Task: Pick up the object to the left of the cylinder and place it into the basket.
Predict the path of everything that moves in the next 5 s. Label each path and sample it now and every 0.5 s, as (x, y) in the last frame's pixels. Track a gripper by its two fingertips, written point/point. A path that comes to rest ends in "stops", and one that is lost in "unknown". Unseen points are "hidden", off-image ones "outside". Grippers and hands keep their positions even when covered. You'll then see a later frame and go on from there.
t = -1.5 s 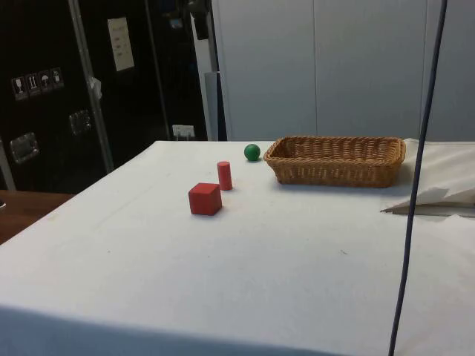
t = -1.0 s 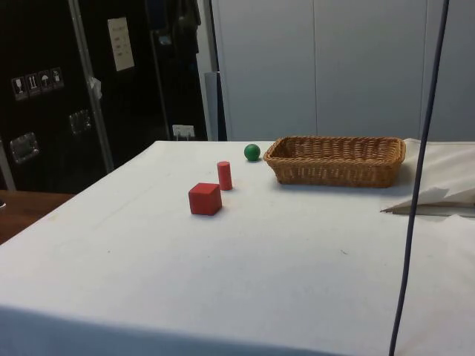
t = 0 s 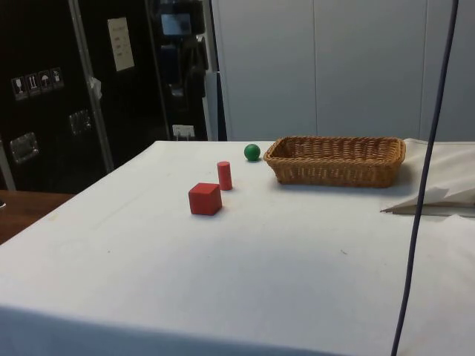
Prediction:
red cube: (205, 199) (205, 199) (205, 199) (205, 199) (205, 199) (205, 199) (205, 198) (208, 196) (209, 193) (210, 185) (211, 175)
black robot gripper: (180, 108)/(199, 94) (185, 132)/(202, 116) (189, 156)/(205, 138) (191, 169)/(207, 150) (192, 182)/(209, 161) (195, 192)/(211, 170) (197, 200)/(213, 178) (200, 205)/(214, 186) (201, 204)/(214, 188) (202, 196)/(215, 181) (203, 186)/(216, 171)

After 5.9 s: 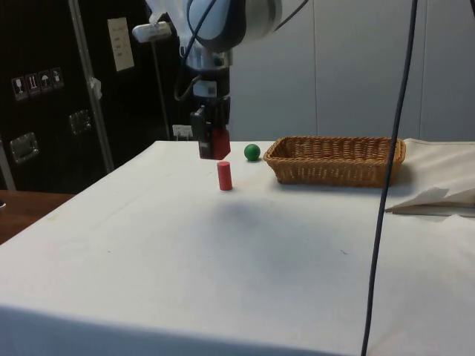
red cube: (215, 145) (227, 133) (243, 127) (258, 124) (274, 123) (289, 126) (303, 130) (316, 135) (321, 138) (322, 141) (324, 144)
black robot gripper: (206, 155)/(219, 142) (219, 144)/(232, 131) (236, 136)/(247, 124) (252, 133)/(262, 121) (269, 132)/(278, 120) (284, 136)/(291, 124) (298, 140)/(304, 128) (313, 145)/(316, 133) (317, 148)/(320, 135) (320, 151)/(321, 138) (321, 152)/(322, 139)

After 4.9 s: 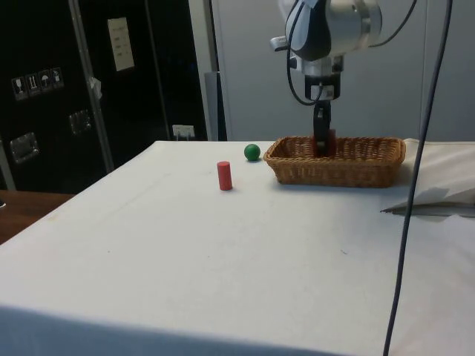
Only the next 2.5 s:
red cube: (324, 143) (323, 149) (323, 154) stops
black robot gripper: (321, 153)/(323, 139) (317, 150)/(320, 136) (313, 147)/(317, 133) (301, 138)/(305, 125) (287, 126)/(293, 116) (275, 115)/(282, 105)

